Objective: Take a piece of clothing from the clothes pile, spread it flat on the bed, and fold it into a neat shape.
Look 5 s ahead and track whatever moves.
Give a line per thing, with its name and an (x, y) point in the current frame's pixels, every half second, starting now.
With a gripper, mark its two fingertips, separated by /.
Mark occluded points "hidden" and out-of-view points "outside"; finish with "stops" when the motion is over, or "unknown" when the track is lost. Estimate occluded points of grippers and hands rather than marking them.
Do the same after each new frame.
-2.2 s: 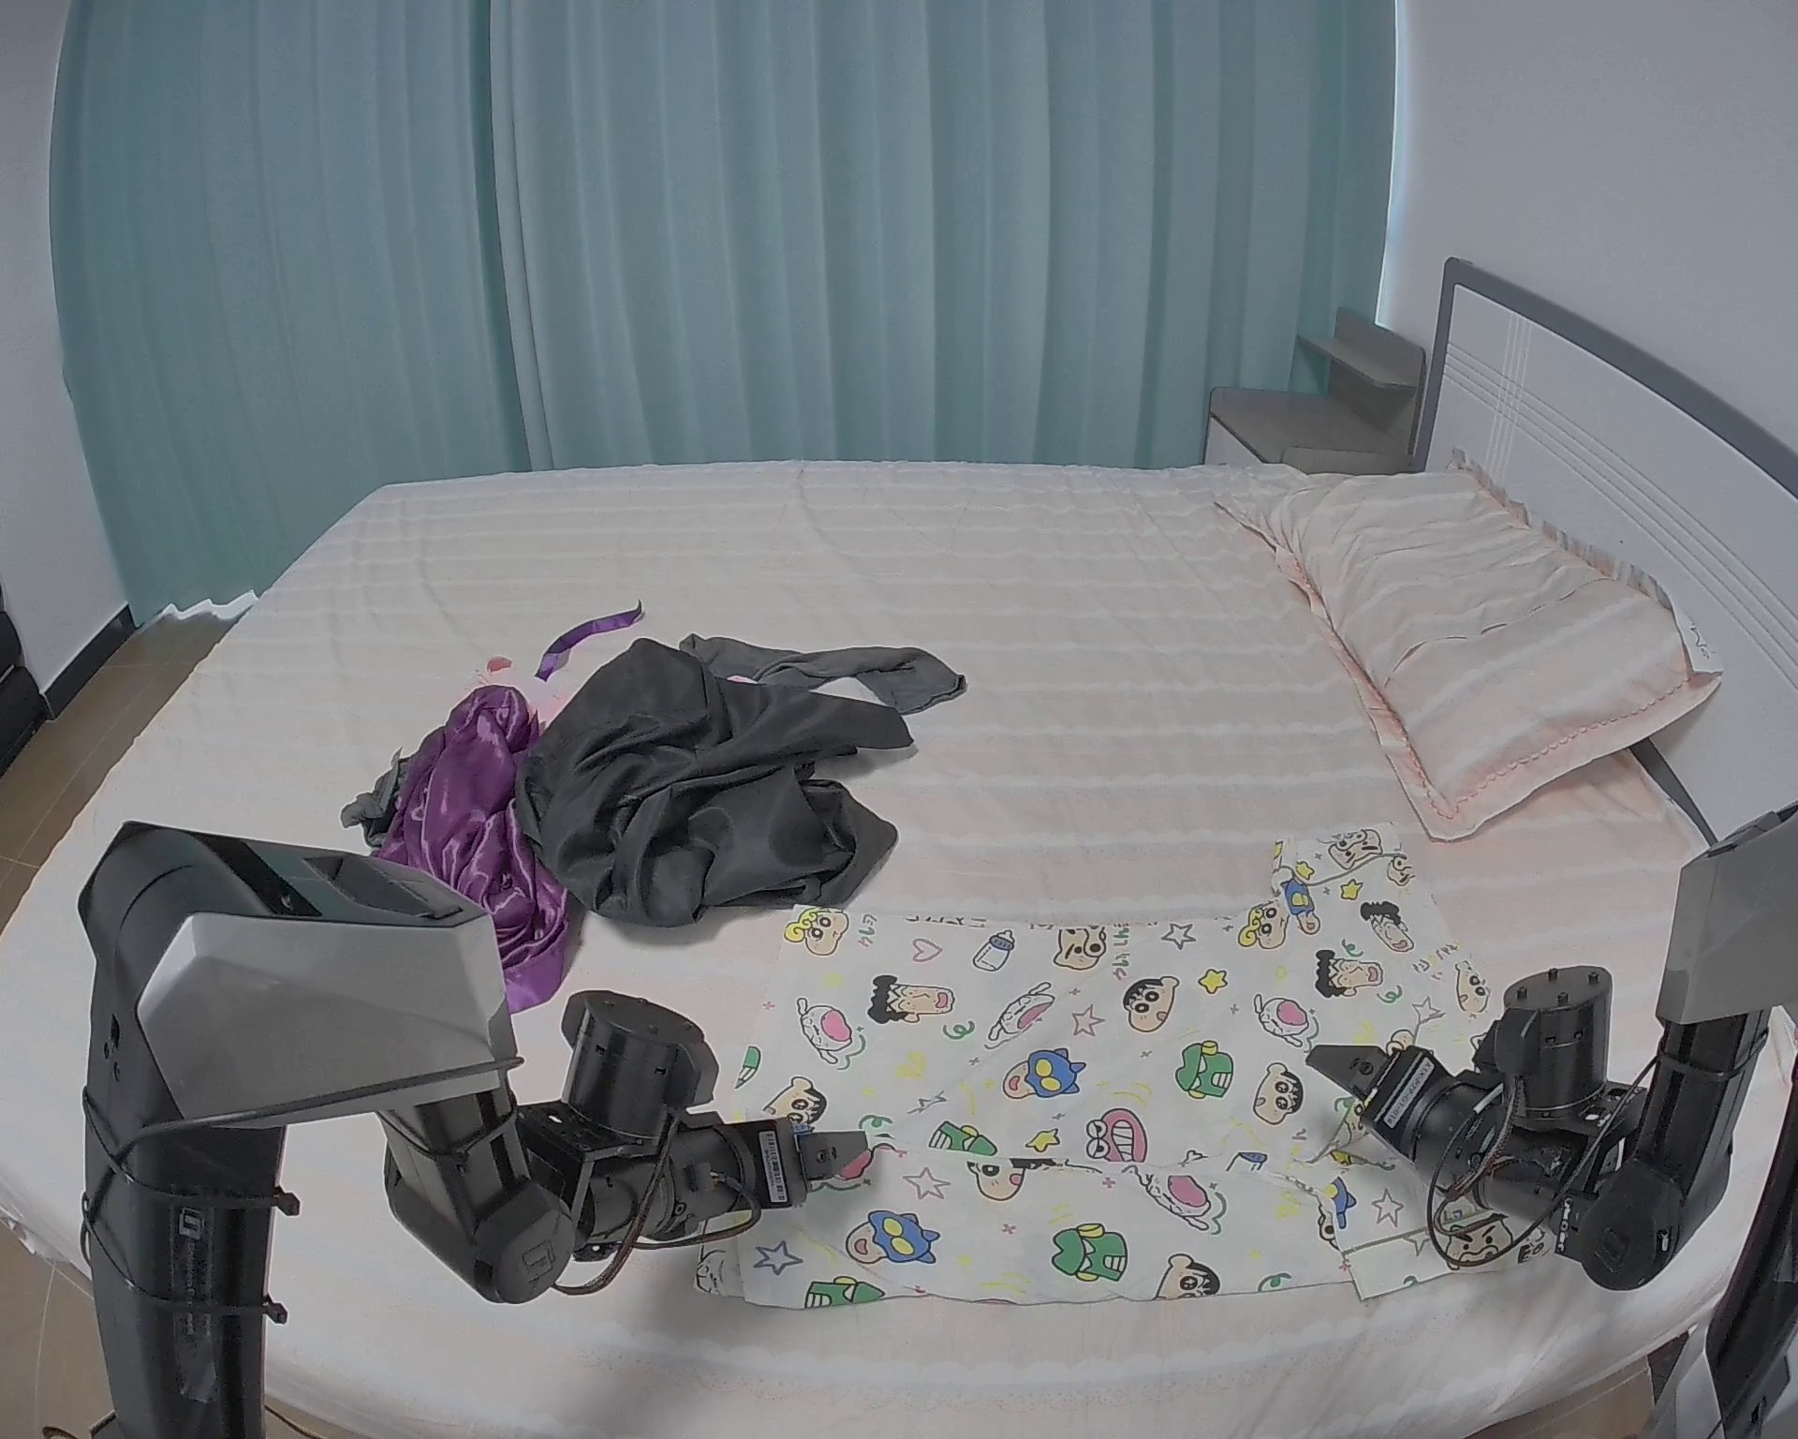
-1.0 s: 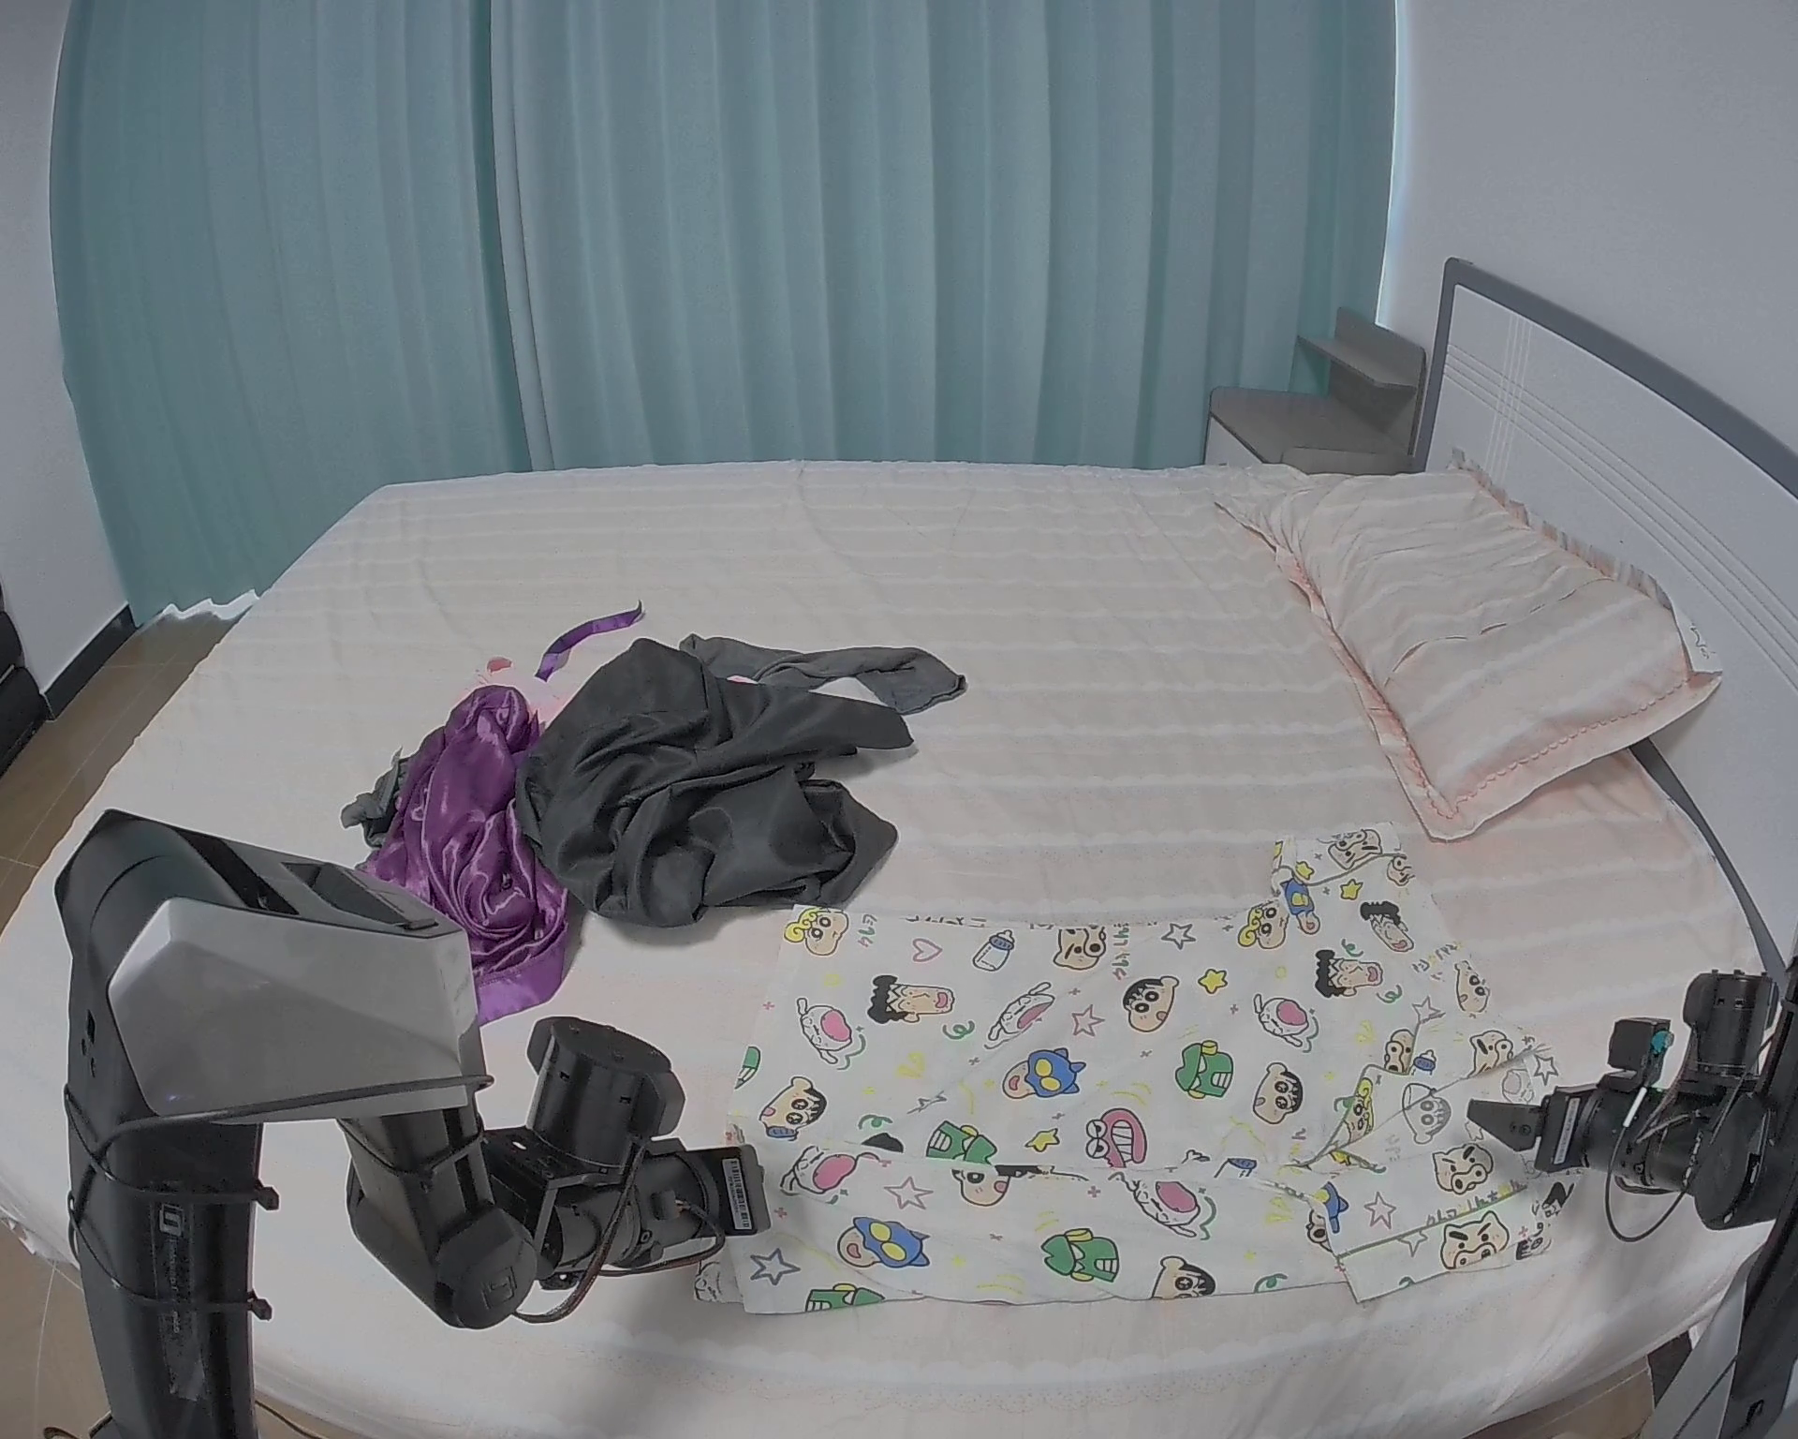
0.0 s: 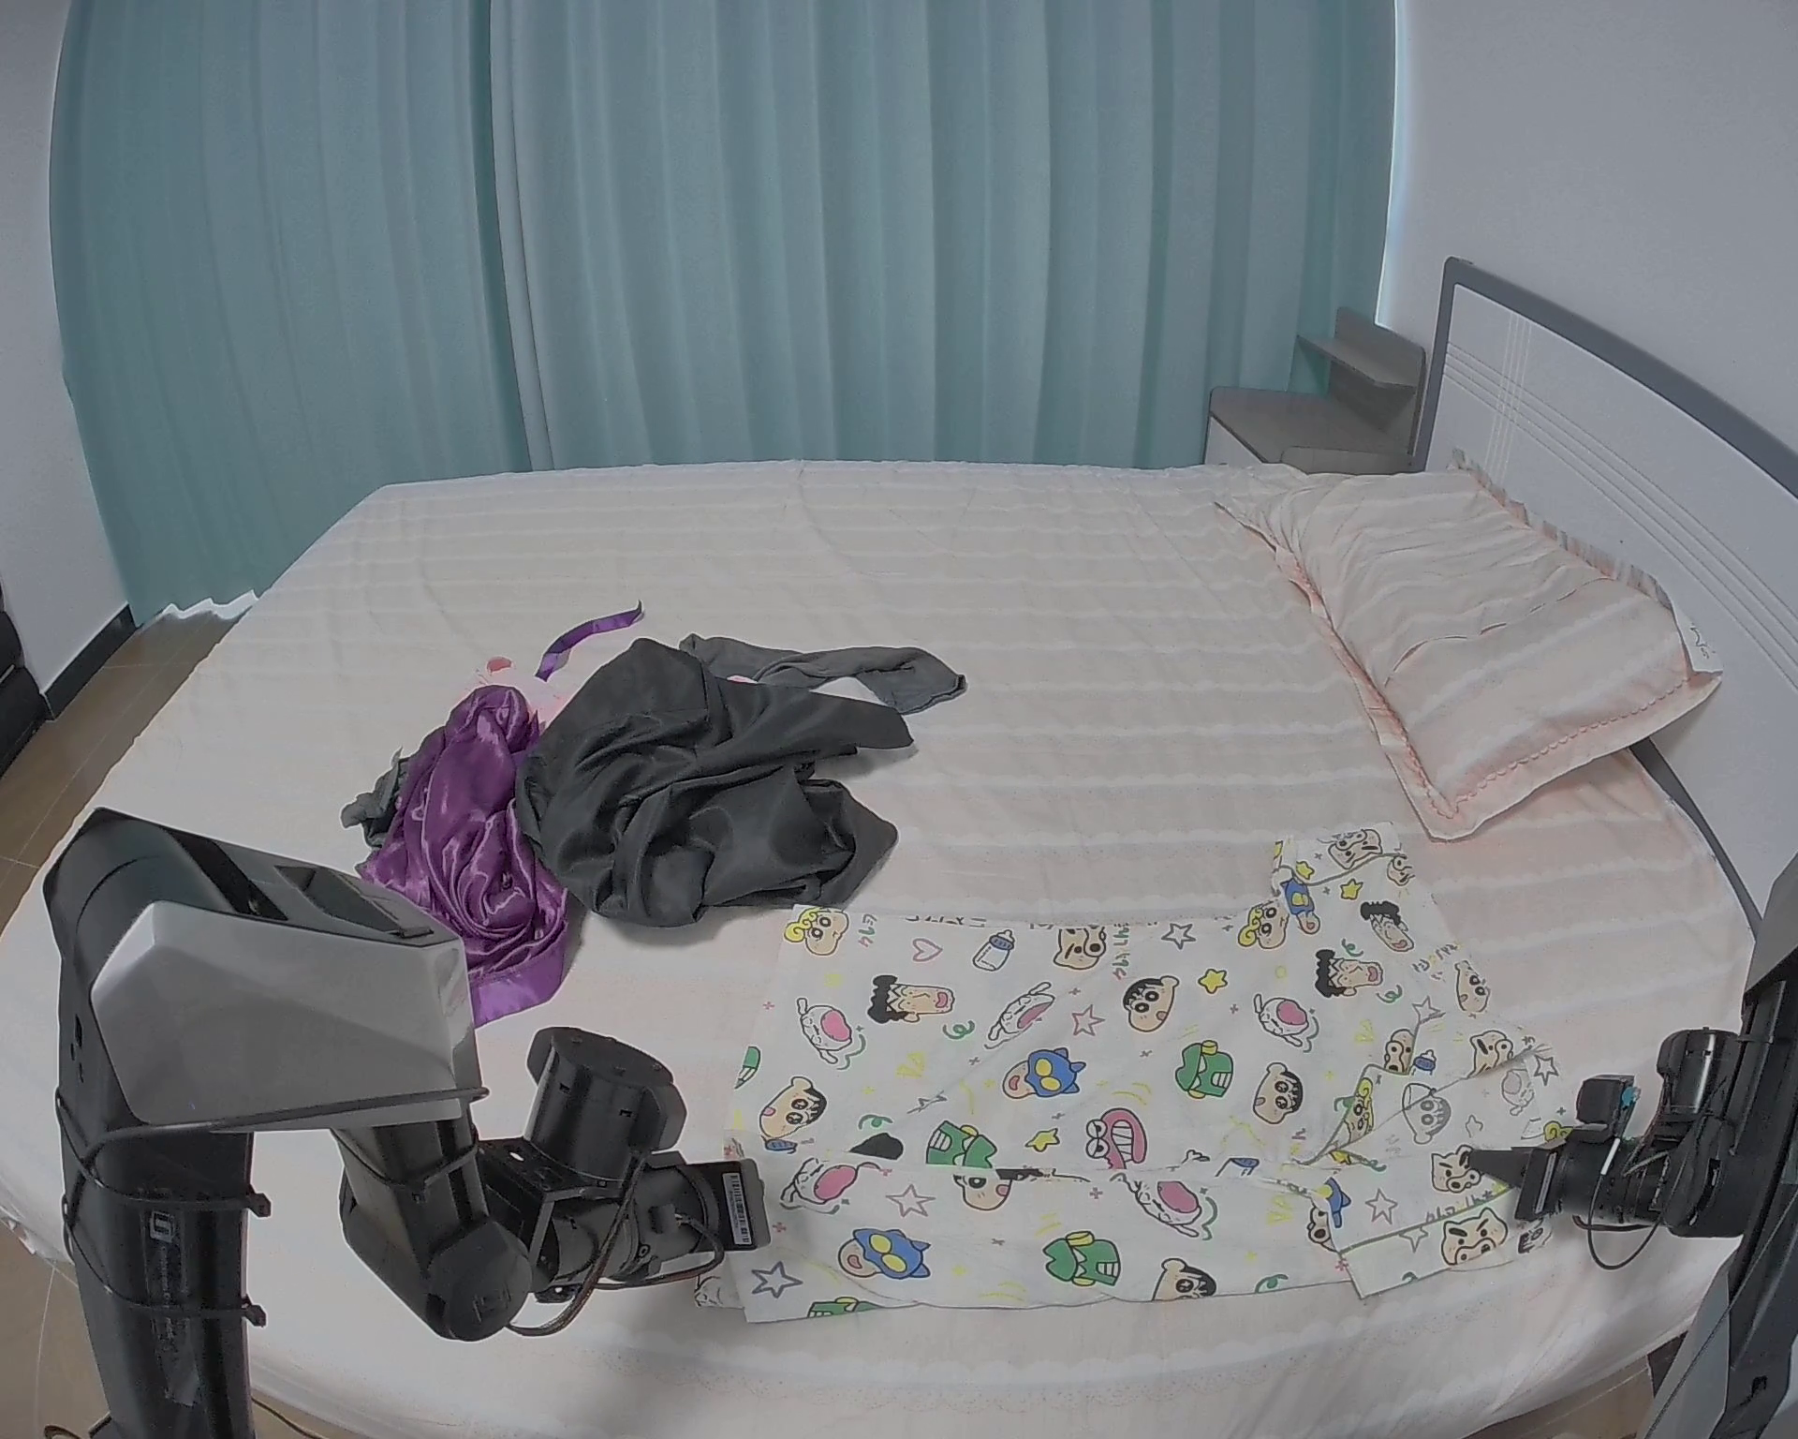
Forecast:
white cartoon-print shirt: (1129, 1099) (1129, 1097) (1128, 1093) (1127, 1088) (1127, 1086) (1127, 1088) (1127, 1098) (1116, 1105) (1072, 1115) stops
robot's left gripper: (750, 1184)/(756, 1184) (725, 1193)/(730, 1193) (728, 1199)/(734, 1198) (740, 1189)/(746, 1188) (717, 1183)/(787, 1170) (634, 1190)/(757, 1161) (591, 1185)/(705, 1138) (585, 1188)/(698, 1141) (594, 1188)/(709, 1142) (581, 1178)/(691, 1123) (587, 1167)/(697, 1112)
robot's right gripper: (1472, 1159)/(1475, 1158) (1486, 1117)/(1489, 1115) (1478, 1083)/(1481, 1082) (1468, 1069)/(1471, 1068) (1447, 1072)/(1484, 1062) (1462, 1062)/(1535, 1070) (1432, 1075)/(1510, 1091) (1432, 1068)/(1508, 1087) stops

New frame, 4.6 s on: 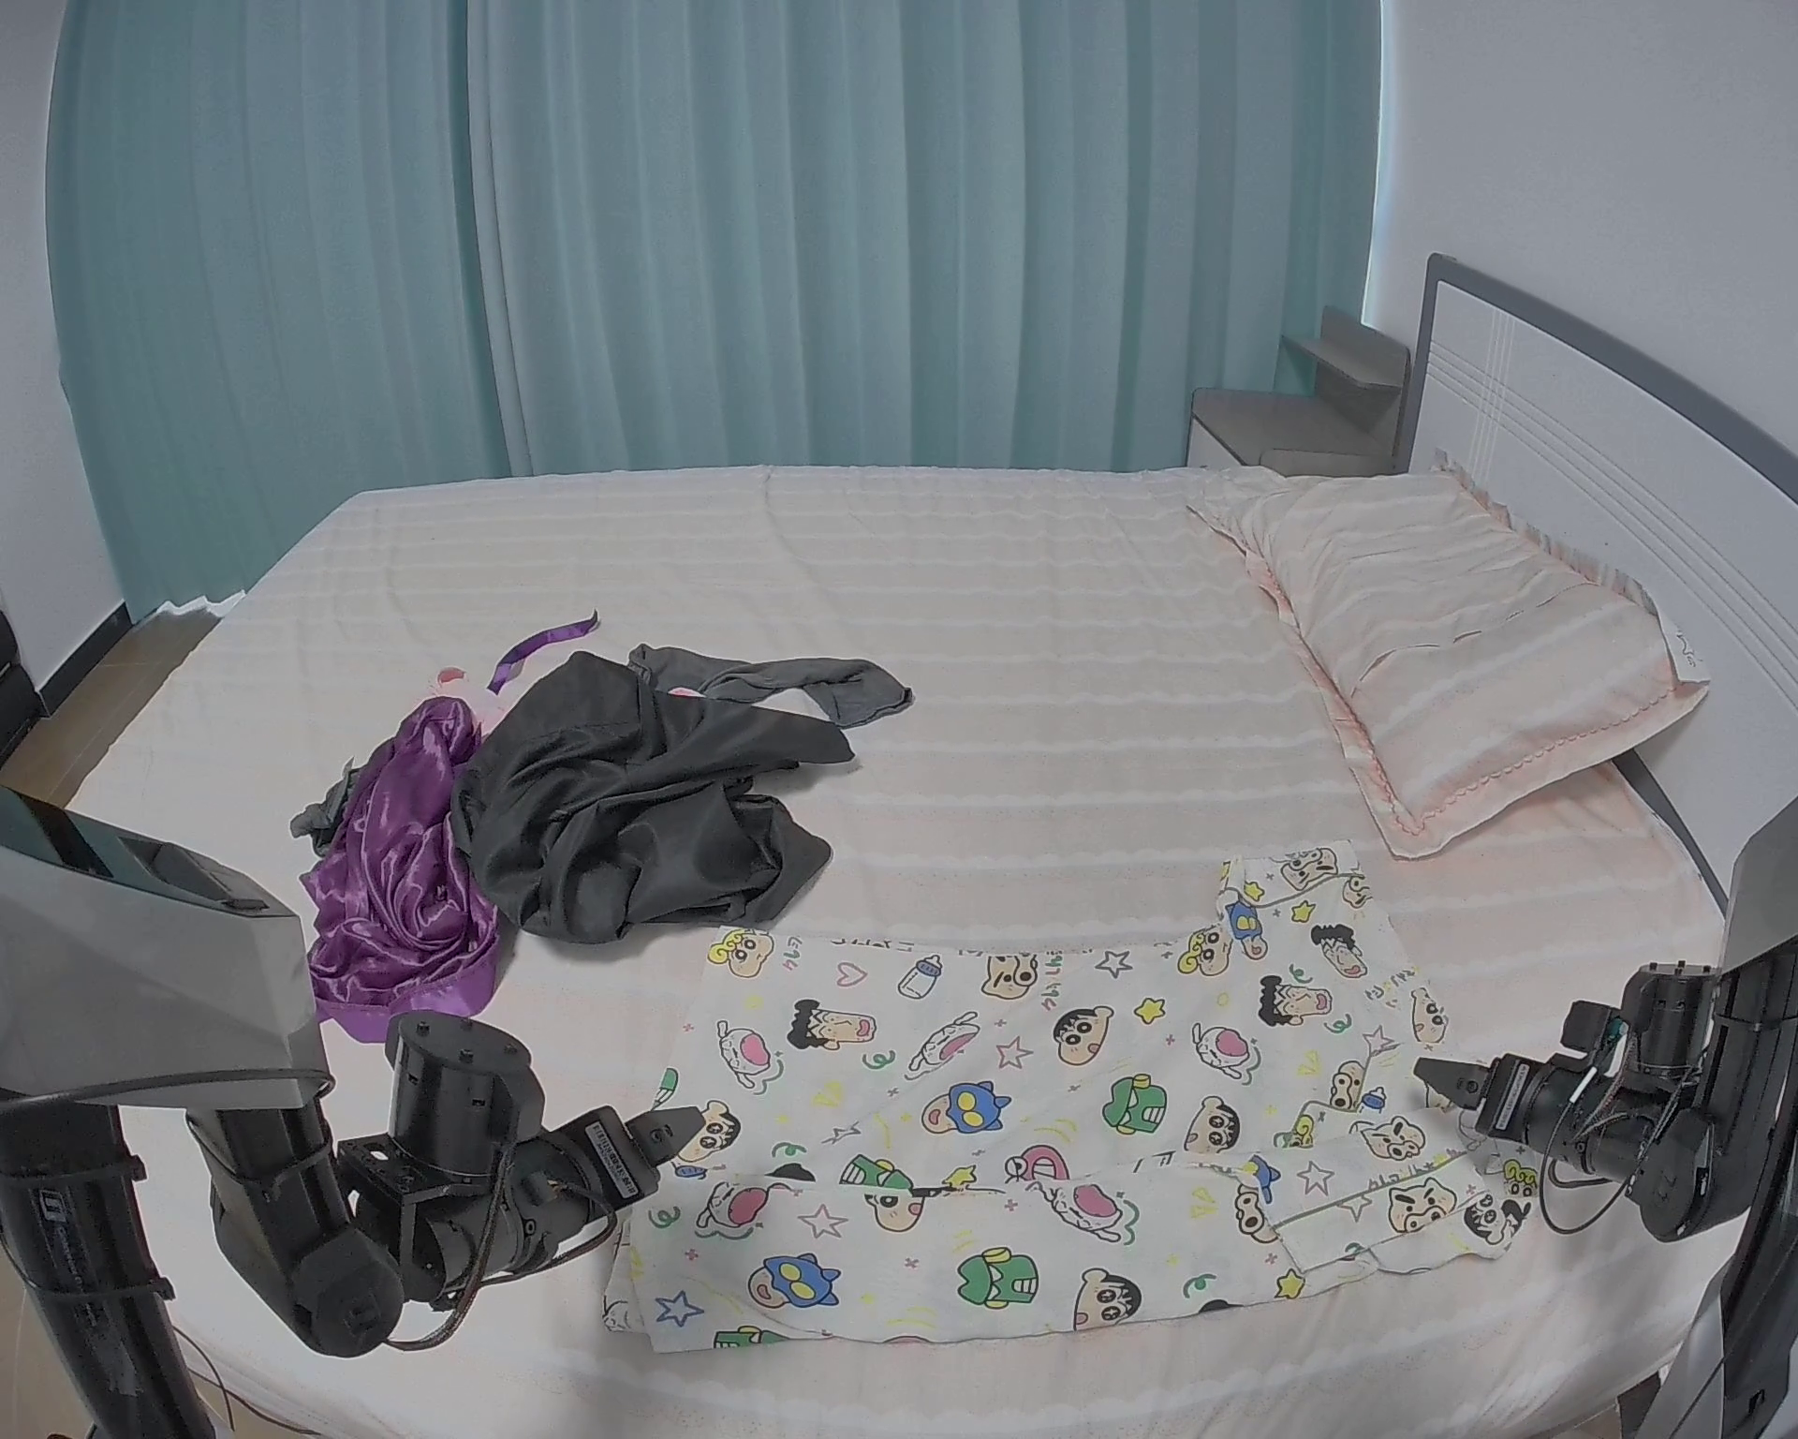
white cartoon-print shirt: (1059, 1119) (1059, 1118) (1059, 1117) (1059, 1116) (1059, 1116) (1059, 1116) (1057, 1113) (1053, 1060) (1034, 1056) (1023, 1058) (1023, 1071)
robot's left gripper: (583, 1172)/(693, 1117) (587, 1165)/(696, 1110) (574, 1090)/(688, 1044) (601, 1018)/(706, 967) (640, 1052)/(743, 992) (664, 1053)/(771, 994) (655, 1091)/(763, 1032) (635, 1098)/(739, 1036) (635, 1085)/(738, 1020) (642, 1086)/(742, 1017) (633, 1044)/(730, 972)
robot's right gripper: (1422, 1065)/(1499, 1085) (1422, 1062)/(1499, 1082) (1413, 1067)/(1491, 1086) (1404, 1078)/(1482, 1095) (1400, 1084)/(1479, 1100) stops

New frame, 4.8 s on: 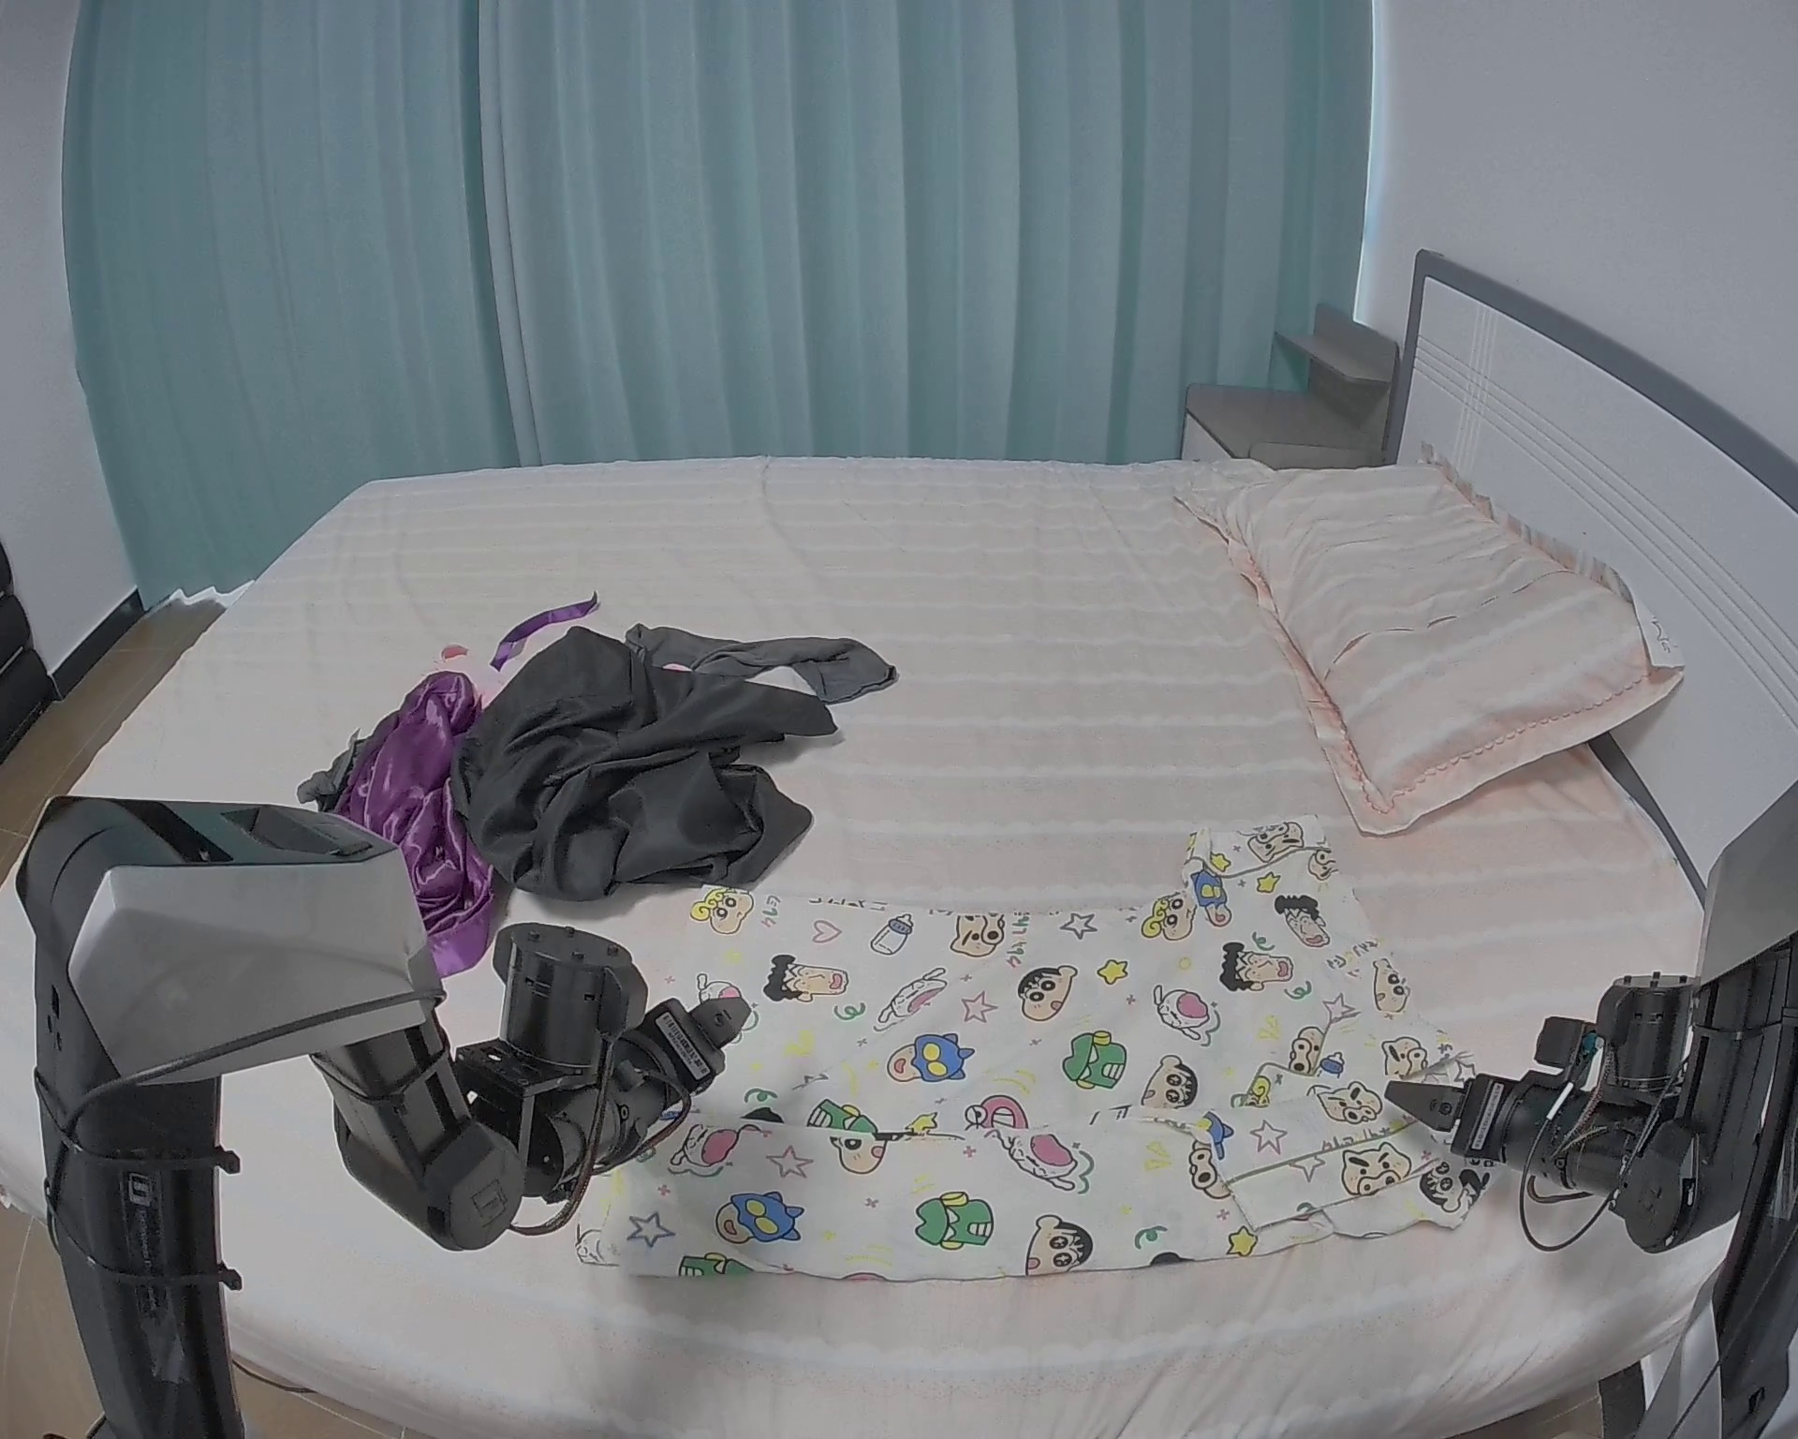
robot's left gripper: (639, 1078)/(739, 1009) (615, 996)/(716, 928) (636, 952)/(731, 893) (662, 960)/(752, 905) (711, 939)/(715, 936) (686, 906)/(690, 903) (681, 911)/(685, 907) (679, 919)/(683, 916) (663, 906)/(667, 903) (662, 887)/(666, 883) (654, 884)/(659, 881)
robot's right gripper: (1393, 1088)/(1473, 1103) (1392, 1089)/(1471, 1104) (1385, 1097)/(1466, 1111) (1379, 1103)/(1460, 1116) (1379, 1032)/(1459, 1049) (1342, 897)/(1421, 922) (1285, 872)/(1367, 898) (1255, 900)/(1291, 912) (1299, 870)/(1302, 872) (1306, 845)/(1309, 847) (1311, 846)/(1314, 847)

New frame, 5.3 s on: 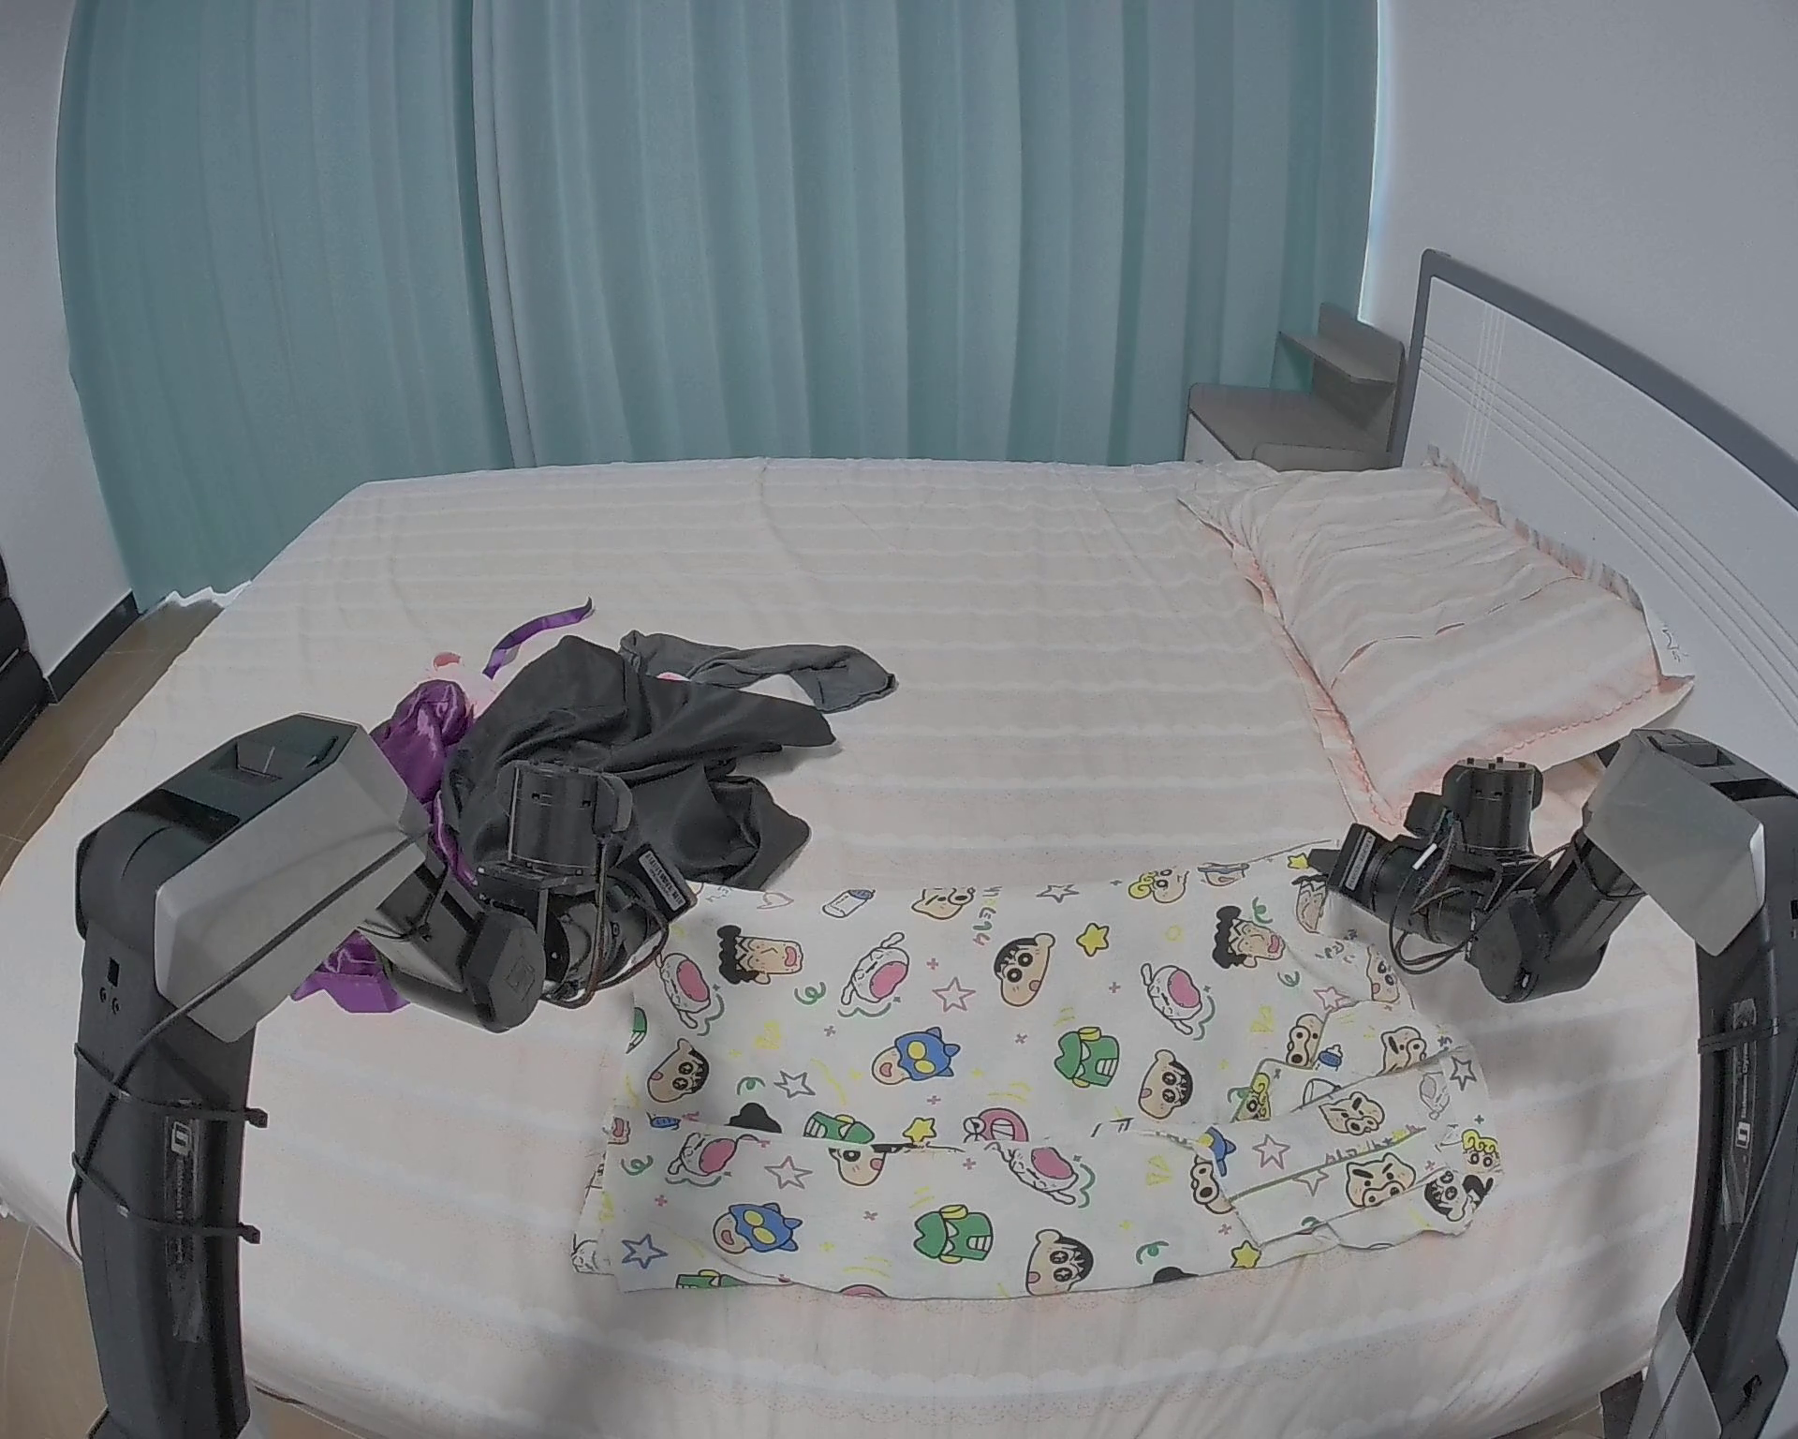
white cartoon-print shirt: (1028, 1076) (1037, 1099) (1041, 1115) stops
robot's left gripper: (649, 901)/(654, 898) (633, 940)/(638, 937) (631, 1010)/(636, 1008) (616, 1016)/(687, 977) (619, 998)/(713, 938) (640, 992)/(726, 929) (677, 984)/(744, 937) (681, 968)/(685, 965) (658, 949)/(662, 946) (640, 958)/(643, 955) (624, 1006)/(628, 1003)
robot's right gripper: (1320, 857)/(1323, 859) (1345, 891)/(1348, 892) (1362, 957)/(1366, 957) (1364, 955)/(1368, 956) (1349, 905)/(1352, 906) (1339, 900)/(1342, 901) (1339, 900)/(1342, 901) (1342, 895)/(1345, 896) (1354, 876)/(1358, 877) (1368, 896)/(1371, 897) (1381, 956)/(1384, 956)

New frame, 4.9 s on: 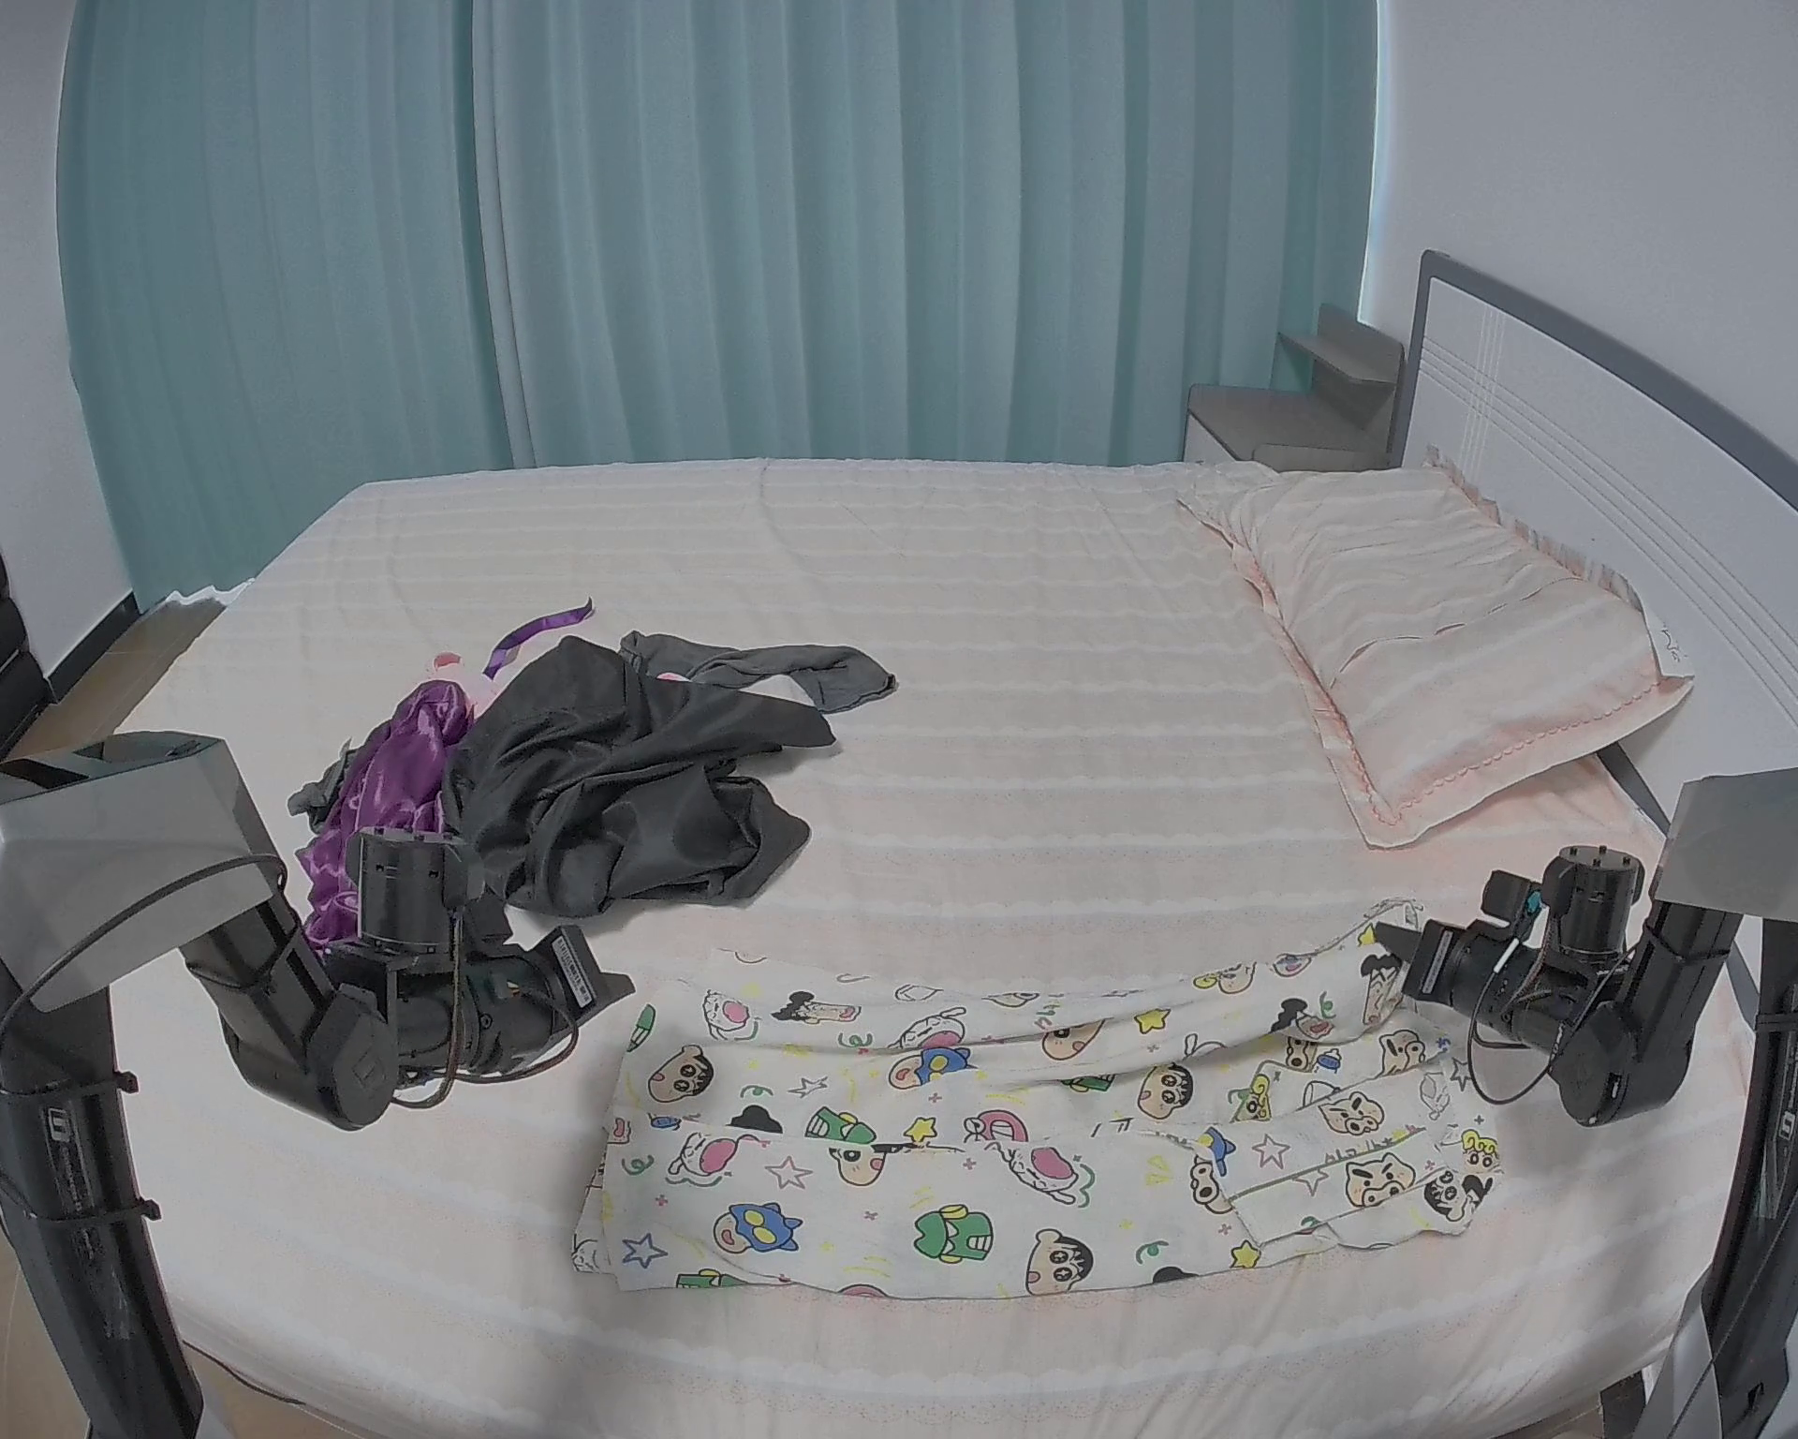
robot's left gripper: (626, 986)/(630, 984) (631, 1041)/(634, 1038) (645, 981)/(649, 979) (656, 963)/(660, 960) (687, 969)/(696, 962) (668, 985)/(757, 926) (711, 974)/(769, 938) (706, 942)/(709, 940) (703, 897)/(706, 895) (687, 902)/(690, 900) (668, 932)/(672, 930)
robot's right gripper: (1382, 929)/(1385, 930) (1389, 985)/(1393, 985) (1364, 986)/(1436, 996) (1394, 992)/(1461, 1017) (1387, 993)/(1455, 1019) (1379, 994)/(1447, 1020) (1375, 996)/(1443, 1021) (1376, 994)/(1444, 1019) (1376, 993)/(1444, 1018) (1372, 992)/(1439, 1019) (1363, 982)/(1436, 1021)

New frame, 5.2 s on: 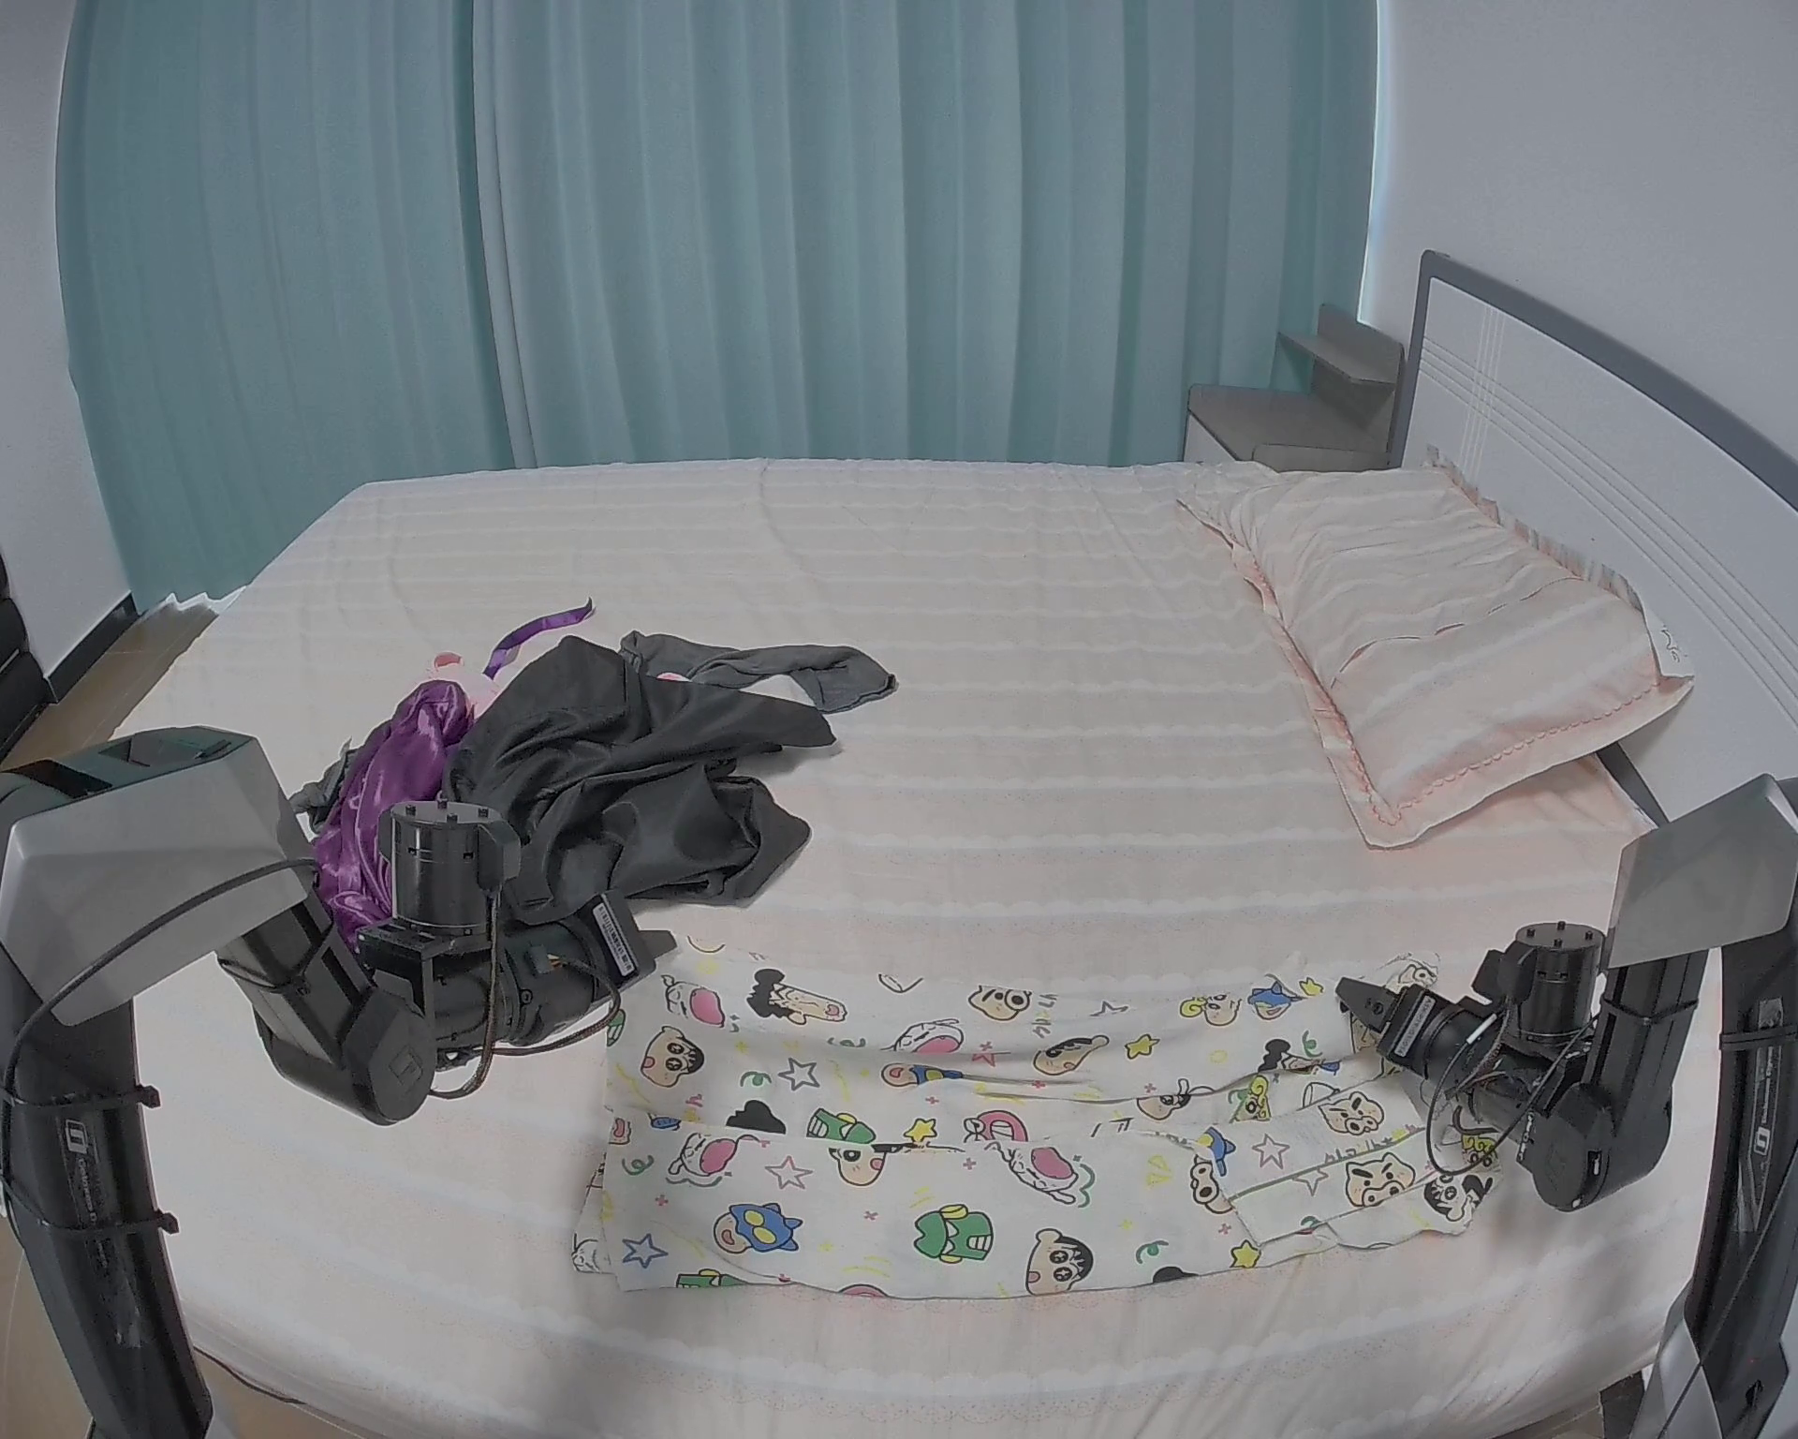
robot's left gripper: (667, 941)/(670, 939) (673, 951)/(677, 949) (671, 930)/(675, 928) (651, 876)/(654, 873) (640, 921)/(644, 919) (633, 1036)/(638, 1033) (536, 1082)/(623, 1027) (499, 1075)/(557, 980) (513, 1090)/(566, 992) (517, 1110)/(570, 1015) (516, 1115)/(571, 1022)
robot's right gripper: (1348, 985)/(1427, 1027) (1322, 982)/(1406, 1027) (1378, 976)/(1382, 979) (1398, 935)/(1402, 937) (1394, 1002)/(1398, 1004) (1364, 1081)/(1388, 1092) (1380, 1061)/(1469, 1108) (1382, 993)/(1468, 1046) (1319, 981)/(1413, 1029) (1349, 1031)/(1429, 1059) (1414, 1085)/(1418, 1086)

